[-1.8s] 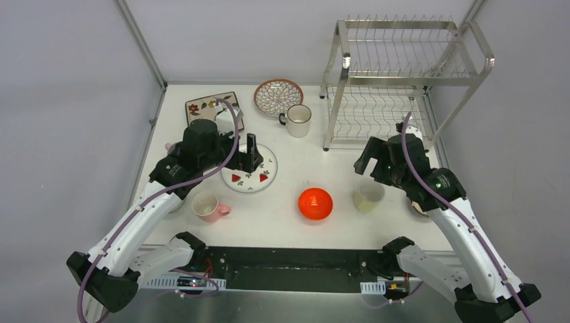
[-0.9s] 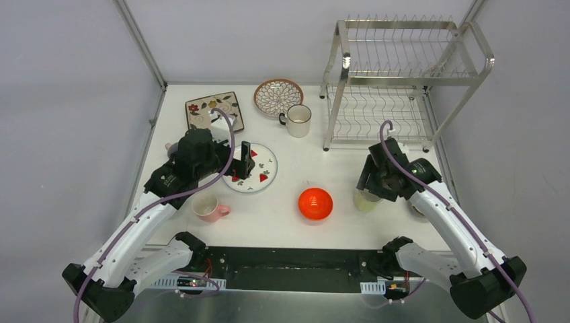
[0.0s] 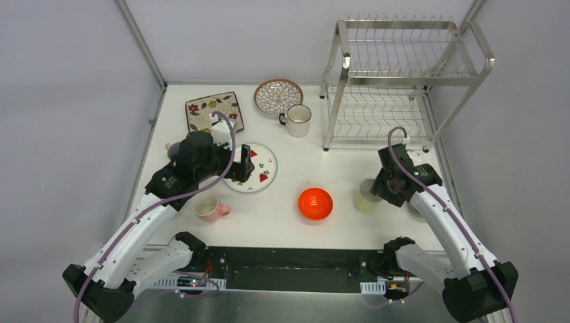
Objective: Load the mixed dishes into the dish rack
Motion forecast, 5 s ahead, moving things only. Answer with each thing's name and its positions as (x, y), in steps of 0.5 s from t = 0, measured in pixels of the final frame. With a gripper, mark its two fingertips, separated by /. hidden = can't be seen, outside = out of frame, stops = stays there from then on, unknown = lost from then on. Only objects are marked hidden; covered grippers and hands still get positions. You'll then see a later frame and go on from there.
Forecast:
white watermelon-pattern plate: (248, 168) (248, 168) (248, 168) (248, 168) (248, 168) (248, 168) (248, 168) (248, 168) (256, 172) (261, 171) (261, 171)
robot's left gripper: (229, 156)/(254, 165) (229, 156)/(254, 165) (223, 165)/(248, 167) (240, 172)/(259, 173) (229, 161)/(246, 160) (214, 166)/(239, 165) (208, 164)/(235, 164) (213, 165)/(237, 165) (225, 170)/(244, 170) (255, 171)/(269, 175) (265, 175)/(274, 184)
robot's right gripper: (377, 193)/(389, 200) (376, 182)/(389, 188) (355, 172)/(368, 177) (343, 164)/(355, 167) (296, 170)/(309, 172) (271, 164)/(281, 164) (273, 166)/(283, 166) (272, 167)/(277, 167) (284, 166)/(284, 166) stops

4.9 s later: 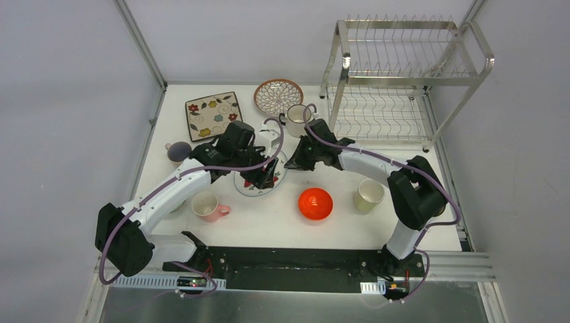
white watermelon-pattern plate: (261, 171) (263, 172) (265, 171) (267, 169) (269, 168) (269, 168) (269, 167) (271, 162) (273, 144) (274, 113) (281, 59)
robot's left gripper: (263, 175)/(274, 184) (274, 181)/(280, 191) (277, 180)/(283, 191) (278, 178)/(278, 179) (279, 174)/(279, 175) (279, 173)/(280, 174) (272, 169)/(280, 178) (241, 151)/(265, 166) (223, 150)/(250, 156) (219, 158)/(245, 165) (221, 170)/(246, 179)
robot's right gripper: (287, 166)/(287, 166) (288, 168)/(288, 168) (288, 169)/(288, 169) (290, 166)/(290, 166) (281, 163)/(287, 169) (279, 163)/(282, 167) (283, 169)/(284, 170) (288, 164)/(289, 165) (301, 160)/(302, 161) (295, 115)/(297, 116) (303, 68)/(304, 69)

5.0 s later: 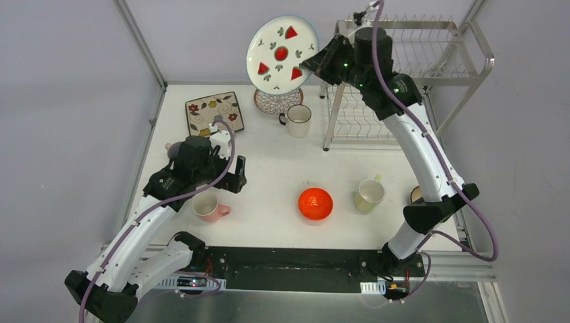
white watermelon-pattern plate: (282, 54) (335, 10) (407, 2) (442, 5) (443, 12) (443, 22) (445, 29) (447, 33) stops
robot's right gripper: (306, 63)/(307, 64) (357, 23)/(359, 25) (438, 4)/(440, 6) (465, 11)/(468, 13) (471, 14)/(474, 15) (462, 26)/(465, 26) (458, 30)/(463, 30) (462, 26)/(484, 26) (449, 38)/(487, 45) (418, 77)/(446, 90) (378, 143)/(399, 155)

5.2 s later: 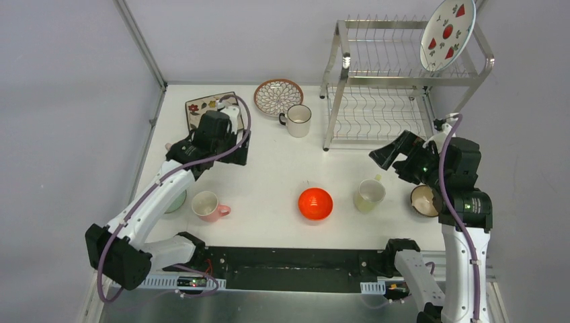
brown-rimmed petal-pattern plate: (278, 97) (278, 97) (278, 97) (278, 97) (279, 97) (278, 98) (271, 98) (251, 94) (251, 115) (257, 143) (268, 167)
robot's left gripper: (221, 148)/(245, 154) (245, 122)/(261, 118) (252, 117)/(262, 110) (255, 114)/(262, 108) (259, 109)/(264, 103) (263, 106)/(264, 106) (255, 105)/(255, 105) (234, 99)/(234, 98) (228, 113)/(228, 113) (235, 146)/(235, 146) (249, 167)/(249, 167)
robot's right gripper: (371, 153)/(393, 163) (350, 172)/(371, 177) (318, 189)/(343, 187) (315, 180)/(341, 177) (318, 175)/(345, 173) (318, 175)/(344, 172) (319, 177)/(345, 177) (319, 176)/(345, 177) (314, 165)/(339, 169) (301, 164)/(316, 167) (294, 165)/(306, 168)

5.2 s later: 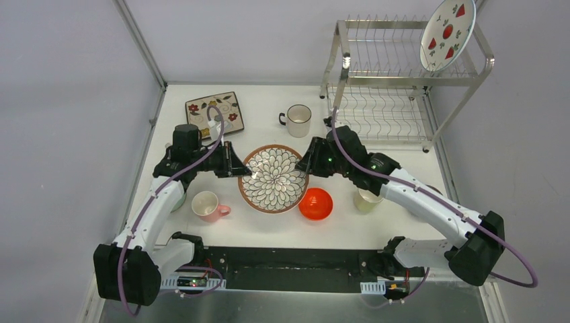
brown-rimmed petal-pattern plate: (273, 178) (281, 171) (288, 164) (296, 156) (294, 121) (297, 80) (362, 32) (414, 3) (429, 9) (425, 15) (424, 17)
robot's right gripper: (297, 166)/(303, 167) (297, 165)/(305, 167) (303, 170)/(303, 170) (322, 153)/(323, 154) (326, 117)/(327, 117) (328, 78)/(329, 78) (383, 7)/(384, 7) outside outside (454, 10)/(455, 10) (454, 10)/(454, 10)

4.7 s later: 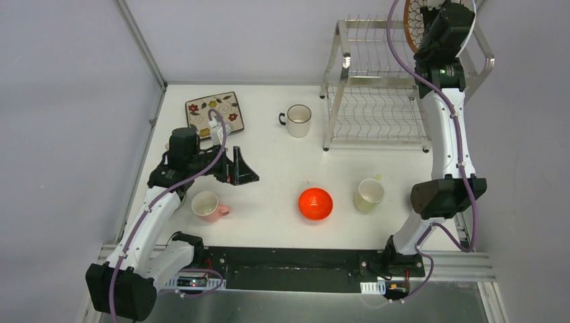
brown-rimmed petal-pattern plate: (424, 17) (425, 17) (430, 22) (431, 24) (432, 25) (433, 28) (434, 32) stops
robot's right gripper: (454, 10)/(454, 10) (454, 11)/(455, 11) (458, 22)/(459, 22) (458, 25)/(459, 25) (459, 28)/(460, 28) (453, 32)/(461, 33) (458, 27)/(471, 28) (448, 29)/(458, 28) (437, 32)/(454, 31) (442, 29)/(461, 29) (446, 33)/(463, 34)

